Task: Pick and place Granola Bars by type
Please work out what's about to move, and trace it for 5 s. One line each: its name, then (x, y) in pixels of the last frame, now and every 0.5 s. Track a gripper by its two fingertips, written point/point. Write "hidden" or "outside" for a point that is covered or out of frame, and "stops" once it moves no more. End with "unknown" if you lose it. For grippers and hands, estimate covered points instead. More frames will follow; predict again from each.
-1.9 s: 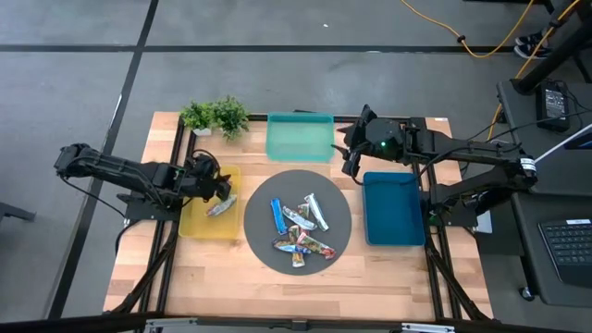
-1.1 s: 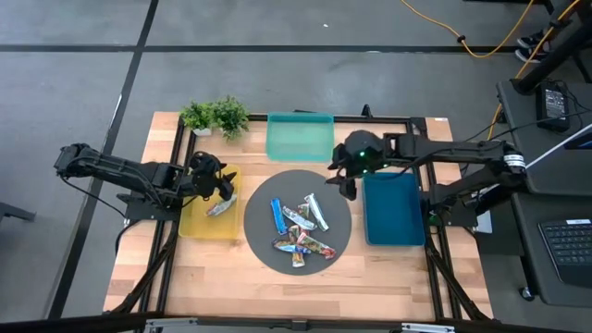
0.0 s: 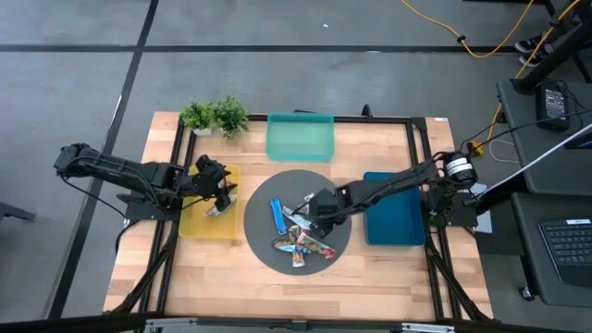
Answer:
silver granola bar: (316, 212) (316, 212) (316, 212) (315, 213) (314, 214) (311, 214) (313, 209) (317, 193) (306, 180) (306, 147) (330, 131)
robot's right gripper: (322, 227)/(331, 219) (322, 230)/(331, 223) (321, 231)/(329, 224) (321, 234)/(329, 226) (323, 231)/(327, 228) (324, 230)/(325, 229) (318, 227)/(318, 227) (326, 208)/(326, 207) (316, 200)/(316, 200) (316, 170)/(316, 170) (337, 156)/(337, 156)

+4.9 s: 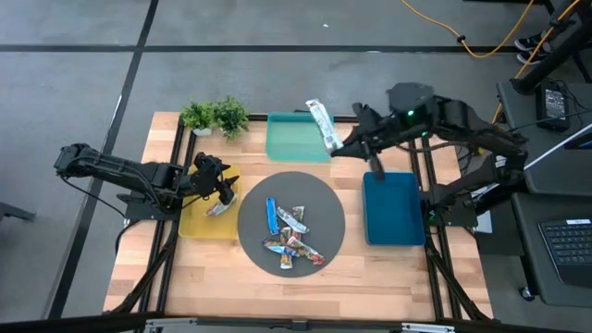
silver granola bar: (324, 126) (355, 154) (357, 160) (358, 166) (369, 160) (379, 154) (388, 170) (388, 186) (389, 194) stops
robot's right gripper: (332, 154)/(332, 154) (370, 180)/(370, 180) (412, 185)/(412, 185) (378, 185)/(378, 185) (369, 172)/(369, 172) (375, 168)/(375, 168) (380, 184)/(380, 184) (384, 201)/(384, 201) (385, 213)/(385, 213) (385, 210)/(385, 210) (384, 210)/(387, 209)

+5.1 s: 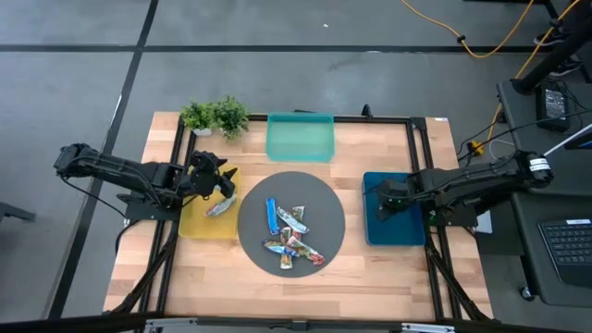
robot's right gripper: (383, 210)/(386, 208) (383, 210)/(389, 206) (371, 187)/(376, 182) (348, 196)/(348, 187) (342, 201)/(341, 193) (327, 205)/(327, 195) (304, 215)/(306, 197) (304, 229)/(309, 215) (305, 238)/(309, 224) (304, 234)/(306, 228) (307, 231)/(307, 231)

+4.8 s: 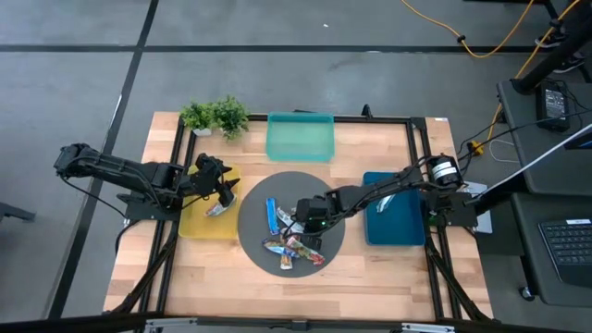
silver and blue granola bar: (291, 221) (300, 199) (309, 176) (320, 158) (352, 139) (374, 136) (393, 138) (393, 164) (390, 190) (386, 201) (382, 208)
robot's right gripper: (305, 232)/(305, 231) (315, 216)/(315, 216) (325, 183)/(325, 182) (335, 173)/(335, 172) (373, 157)/(373, 157) (391, 150)/(392, 149) (405, 158)/(405, 158) (402, 181)/(402, 181) (399, 206)/(399, 206) (392, 219)/(392, 219) (387, 228)/(387, 228)

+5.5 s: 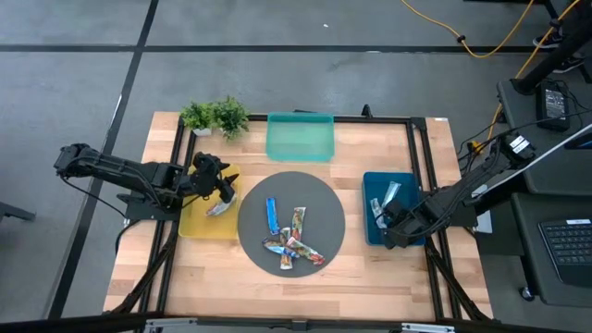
robot's left gripper: (231, 166)/(238, 175) (229, 166)/(237, 175) (230, 169)/(238, 178) (235, 171)/(243, 179) (243, 172)/(243, 183) (237, 169)/(236, 179) (237, 169)/(236, 179) (237, 172)/(235, 182) (237, 170)/(235, 179) stops
robot's right gripper: (387, 231)/(388, 230) (383, 236)/(387, 231) (384, 235)/(388, 228) (372, 220)/(375, 210) (354, 204)/(356, 194) (340, 210)/(337, 199) (315, 199)/(309, 190) (314, 208)/(306, 203) (307, 210)/(298, 206) (309, 213)/(301, 210) (303, 208)/(298, 205)

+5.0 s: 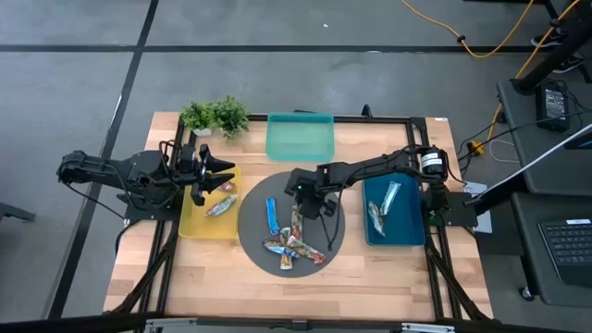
round gray mat: (291, 224) (291, 224) (291, 224) (291, 224) (291, 224) (294, 225) (299, 226) (303, 226) (306, 226) stops
yellow tray: (211, 203) (211, 203) (211, 203) (211, 203) (211, 203) (214, 203) (218, 203) (221, 204) (224, 205) (227, 206) (228, 205)
brown granola bar: (297, 221) (296, 220) (296, 220) (296, 220) (296, 220) (300, 221) (304, 222) (308, 222) (312, 223) stops
robot's left gripper: (236, 166)/(235, 175) (241, 172)/(241, 181) (256, 195)/(255, 205) (257, 192)/(254, 202) (271, 199)/(263, 207) (276, 203)/(268, 211) (276, 204)/(270, 210) (285, 204)/(279, 211) (284, 209)/(276, 215) (285, 209)/(279, 215) (287, 203)/(281, 209)
robot's right gripper: (303, 208)/(298, 205) (288, 193)/(285, 187) (305, 182)/(305, 181) (313, 173)/(313, 172) stops

